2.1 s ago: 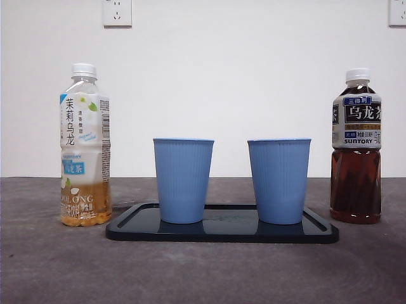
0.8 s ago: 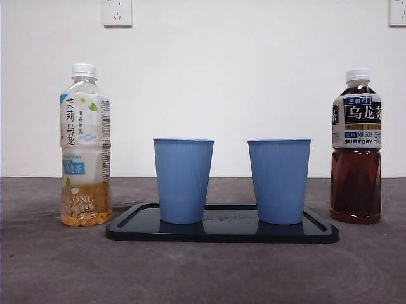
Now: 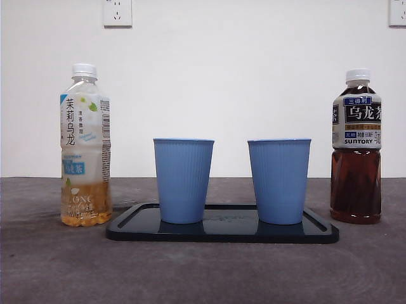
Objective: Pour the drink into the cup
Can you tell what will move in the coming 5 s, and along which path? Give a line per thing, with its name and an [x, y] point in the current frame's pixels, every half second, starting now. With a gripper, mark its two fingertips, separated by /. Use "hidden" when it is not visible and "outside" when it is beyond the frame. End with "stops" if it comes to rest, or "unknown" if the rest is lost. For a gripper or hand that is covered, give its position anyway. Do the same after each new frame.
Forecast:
dark oolong tea bottle: [357, 146] [357, 146] [357, 146] [357, 146] [357, 146] [357, 146] [357, 146] [359, 146] [367, 137] [375, 97] [371, 98]
left gripper: outside outside outside outside outside [73, 0]/[40, 11] [73, 0]/[40, 11] [73, 0]/[40, 11] [72, 0]/[39, 12] [69, 0]/[34, 17] [67, 0]/[31, 22]
right gripper: outside outside outside [384, 22]/[405, 51] [342, 95]/[400, 114] [328, 128]/[377, 138] [324, 140]/[363, 147] [334, 141]/[358, 145] [344, 136]/[366, 137] [364, 116]/[379, 109] [368, 122]/[376, 112]

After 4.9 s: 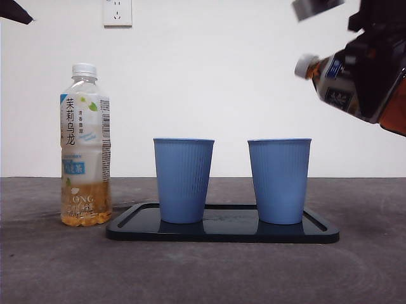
dark oolong tea bottle: [372, 96] [365, 105] [362, 91] [362, 91] [363, 43] [395, 27] [391, 89] [383, 123] [373, 139] [371, 146] [372, 148]
left gripper: [67, 0]/[31, 22] [67, 0]/[32, 21] [72, 0]/[39, 18] [72, 0]/[39, 19] [68, 0]/[34, 24] [68, 0]/[33, 25] [67, 0]/[33, 25] [67, 0]/[32, 25] [67, 0]/[33, 25] [68, 0]/[33, 24] [66, 0]/[31, 43]
right gripper: [367, 119]/[377, 110] [369, 131]/[370, 119] [372, 115]/[369, 106] [372, 115]/[369, 106] [351, 69]/[362, 60] [368, 19]/[392, 23] [365, 85]/[389, 89] [357, 120]/[381, 124] [344, 133]/[373, 137] [339, 137]/[376, 142] [337, 120]/[386, 128]

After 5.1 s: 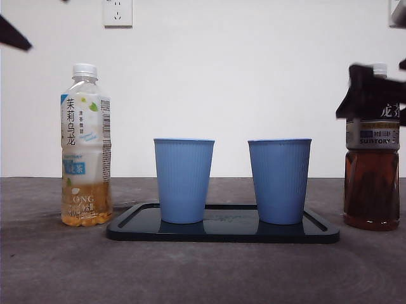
light jasmine tea bottle: [86, 146] [86, 146] [86, 146] [86, 146] [86, 146] [86, 146] [72, 112] [70, 94] [84, 98] [85, 95] [82, 93]
left gripper: [65, 0]/[30, 48] [74, 82]/[27, 107] [75, 121]/[23, 139] [103, 140]/[55, 153] [118, 148]/[77, 155] [117, 145]/[83, 150] [97, 119]/[71, 118] [85, 113]/[73, 108] [94, 123]/[89, 114] [83, 123]/[85, 113] [94, 123]/[91, 112]
right gripper: [336, 115]/[388, 124] [367, 80]/[405, 95] [383, 20]/[405, 44] [394, 17]/[405, 41] [395, 17]/[405, 41] [395, 17]/[405, 41] [391, 13]/[405, 37] [388, 8]/[405, 33] stops

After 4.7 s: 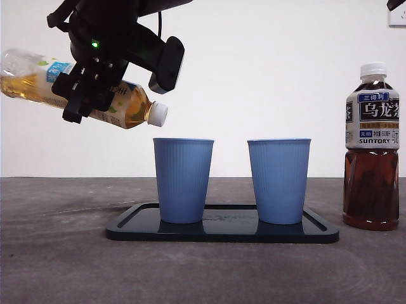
light jasmine tea bottle: [81, 92] [83, 92] [58, 41] [61, 94] [81, 136] [76, 142] [71, 146] stops
left gripper: [72, 121]/[77, 111] [107, 123]/[98, 111] [80, 55]/[61, 49] [86, 98]/[56, 94] [102, 138]/[77, 137] [105, 140]/[66, 140] [108, 137]/[53, 140] [72, 53]/[9, 59] outside outside outside
right gripper: [388, 8]/[405, 33] [389, 10]/[405, 34] [391, 14]/[405, 38] [391, 16]/[405, 40] [399, 26]/[405, 50] [399, 26]/[405, 50] [399, 26]/[405, 50] [387, 7]/[405, 32] outside outside [395, 11]/[405, 35]

